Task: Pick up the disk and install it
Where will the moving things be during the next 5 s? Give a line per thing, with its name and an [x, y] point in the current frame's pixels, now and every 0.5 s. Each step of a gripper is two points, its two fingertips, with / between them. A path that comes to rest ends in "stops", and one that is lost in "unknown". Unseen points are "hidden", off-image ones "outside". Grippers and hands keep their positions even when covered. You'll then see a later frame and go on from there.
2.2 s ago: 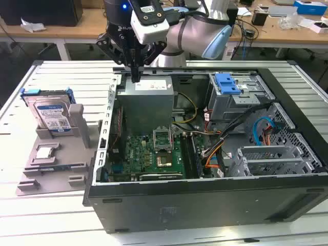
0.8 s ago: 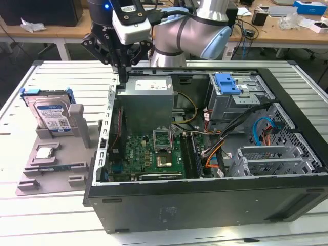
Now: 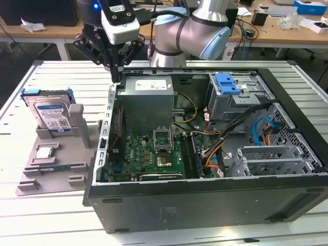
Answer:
gripper: [120, 81]/[120, 81] [117, 81]/[117, 81] [114, 81]/[113, 81] [110, 81]/[110, 81] [106, 81]/[105, 81] [101, 81]/[101, 81] [98, 81]/[98, 81] [93, 81]/[93, 81] [89, 81]/[89, 81] [85, 81]/[85, 81] [81, 81]/[81, 81]

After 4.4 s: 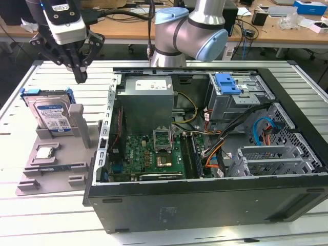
gripper: [86, 81]/[86, 81] [82, 81]/[82, 81] [78, 81]/[78, 81] [75, 81]/[75, 81] [71, 81]/[71, 81] [66, 82]/[66, 82] [62, 82]/[62, 82] [57, 82]/[57, 82] [53, 82]/[52, 82] [49, 82]/[48, 82] [44, 82]/[44, 82]

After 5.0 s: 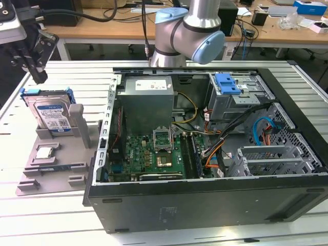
gripper: [44, 82]/[44, 82] [39, 82]/[39, 82] [34, 82]/[34, 82] [28, 82]/[27, 82] [23, 82]/[23, 82] [19, 82]/[19, 82] [14, 82]/[14, 82] [10, 82]/[10, 82] [5, 82]/[5, 82] [1, 82]/[0, 82] outside

